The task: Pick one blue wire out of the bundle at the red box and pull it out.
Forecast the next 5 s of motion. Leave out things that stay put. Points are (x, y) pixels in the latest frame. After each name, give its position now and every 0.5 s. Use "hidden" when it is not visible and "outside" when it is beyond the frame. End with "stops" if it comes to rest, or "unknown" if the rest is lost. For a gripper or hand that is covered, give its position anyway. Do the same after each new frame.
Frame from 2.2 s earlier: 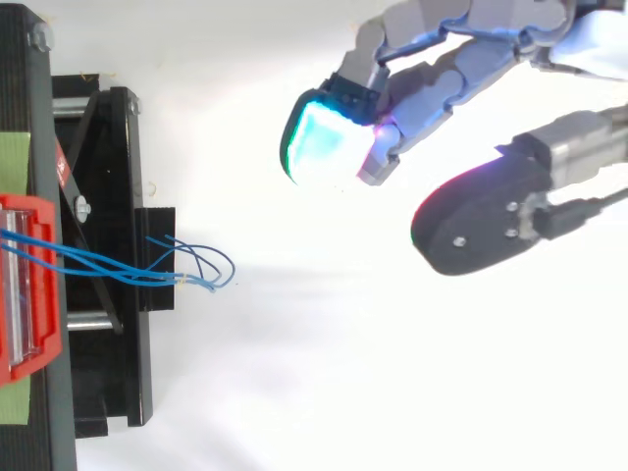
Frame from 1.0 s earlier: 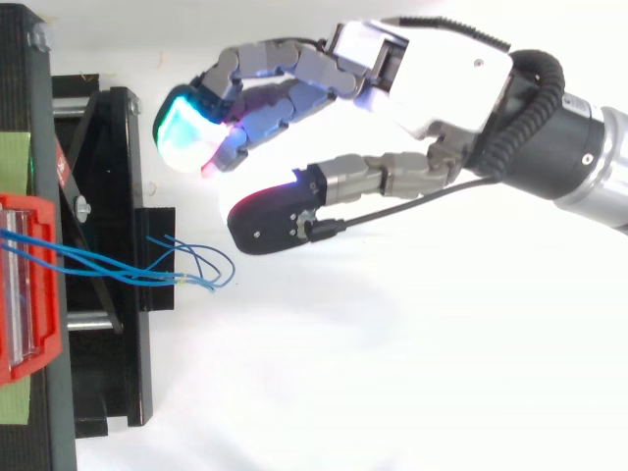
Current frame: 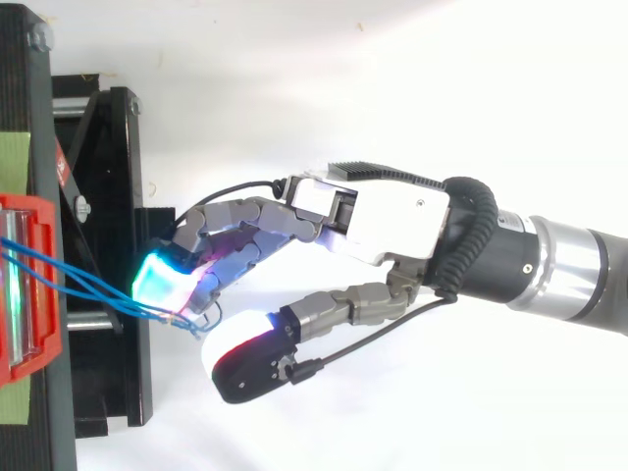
single blue wire: (123, 294) (122, 303) (120, 312) (120, 320) (120, 322) (124, 316) (128, 313) (132, 312) (135, 308) (147, 308) (158, 296)
bundle of blue wires: (112, 297) (110, 306) (109, 315) (107, 321) (106, 323) (107, 321) (110, 319) (114, 318) (117, 316) (132, 320) (147, 316)
robot's hand: (231, 334) (237, 342) (227, 344) (225, 345) (202, 352) (198, 348) (198, 346) (198, 339) (200, 337) (213, 340) (228, 332)

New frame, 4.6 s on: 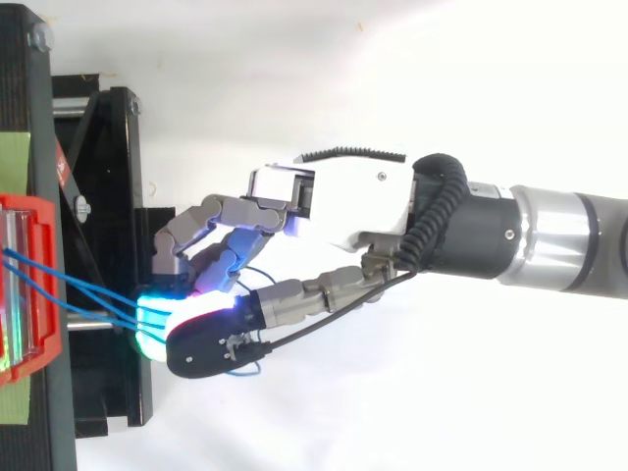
single blue wire: (149, 308) (160, 293) (168, 244) (171, 232) (171, 244) (172, 254) (177, 252) (178, 256) (180, 263) stops
bundle of blue wires: (135, 321) (150, 315) (155, 268) (154, 254) (149, 262) (145, 269) (145, 269) (142, 271) (137, 274) (133, 274) (123, 271)
robot's hand: (216, 340) (228, 326) (225, 256) (236, 251) (247, 276) (244, 273) (245, 270) (246, 272) (249, 288) stops

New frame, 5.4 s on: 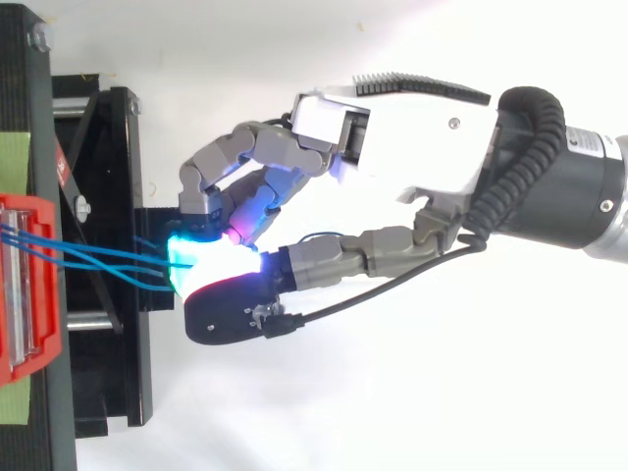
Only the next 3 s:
single blue wire: (185, 265) (191, 264) (199, 257) (207, 244) stops
robot's hand: (250, 287) (248, 288) (275, 287) (283, 257) stops

